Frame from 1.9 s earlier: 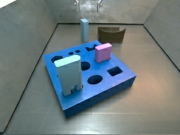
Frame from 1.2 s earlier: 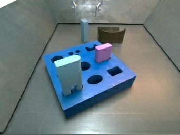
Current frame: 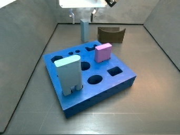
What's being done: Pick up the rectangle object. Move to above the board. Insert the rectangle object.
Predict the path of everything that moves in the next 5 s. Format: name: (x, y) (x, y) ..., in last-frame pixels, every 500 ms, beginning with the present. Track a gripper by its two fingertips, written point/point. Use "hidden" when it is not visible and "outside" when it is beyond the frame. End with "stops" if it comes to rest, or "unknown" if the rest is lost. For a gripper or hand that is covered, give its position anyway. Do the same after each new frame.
light blue rectangular block: (85, 30) (85, 30) (85, 30) (80, 31) (80, 31) (80, 29) (82, 16) (84, 3) (86, 0) hidden hidden
gripper: (92, 23)/(75, 24) (90, 25)/(74, 27) (89, 30)/(73, 32) (83, 34)/(76, 35) (83, 34)/(76, 35) (83, 32)/(76, 33) (86, 20)/(79, 21) (88, 7)/(81, 8) outside outside outside

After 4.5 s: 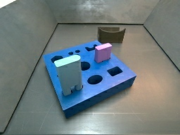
light blue rectangular block: hidden hidden hidden (86, 0) (85, 11) (85, 18) (85, 19) (91, 21) (104, 24) (113, 27) (123, 28)
gripper: outside outside outside outside (94, 13)/(80, 12) (94, 22)/(80, 21) (94, 24)/(79, 21) (103, 26)/(87, 23) (114, 30)/(99, 27) (121, 36)/(106, 33) (130, 36)/(115, 33)

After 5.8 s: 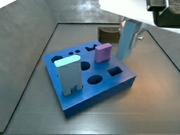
light blue rectangular block: (128, 39) (125, 44) (122, 49) (119, 52) (115, 57) (118, 57) (118, 57) (117, 57) (117, 57) (115, 57) (111, 56)
gripper: (134, 48)/(122, 43) (127, 55)/(117, 49) (127, 58)/(116, 52) (124, 62)/(116, 55) (120, 67)/(112, 60) (126, 66)/(117, 59) (124, 66)/(116, 59) (122, 66)/(114, 60) (122, 66)/(113, 60) (122, 65)/(114, 59) (117, 65)/(109, 59)

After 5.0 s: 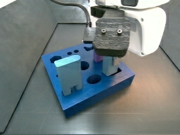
light blue rectangular block: (111, 56) (110, 63) (121, 55) (131, 49) (129, 47) (121, 52) (117, 57) (119, 57) (116, 59) (115, 62) (114, 66)
gripper: (117, 65)/(109, 59) (116, 70)/(107, 63) (129, 60)/(119, 54) (137, 57)/(127, 51) (133, 58)/(124, 52) (127, 60)/(118, 54) (123, 64)/(114, 58) (125, 64)/(116, 57) (121, 65)/(113, 58) (118, 74)/(111, 67) (118, 75)/(110, 68)

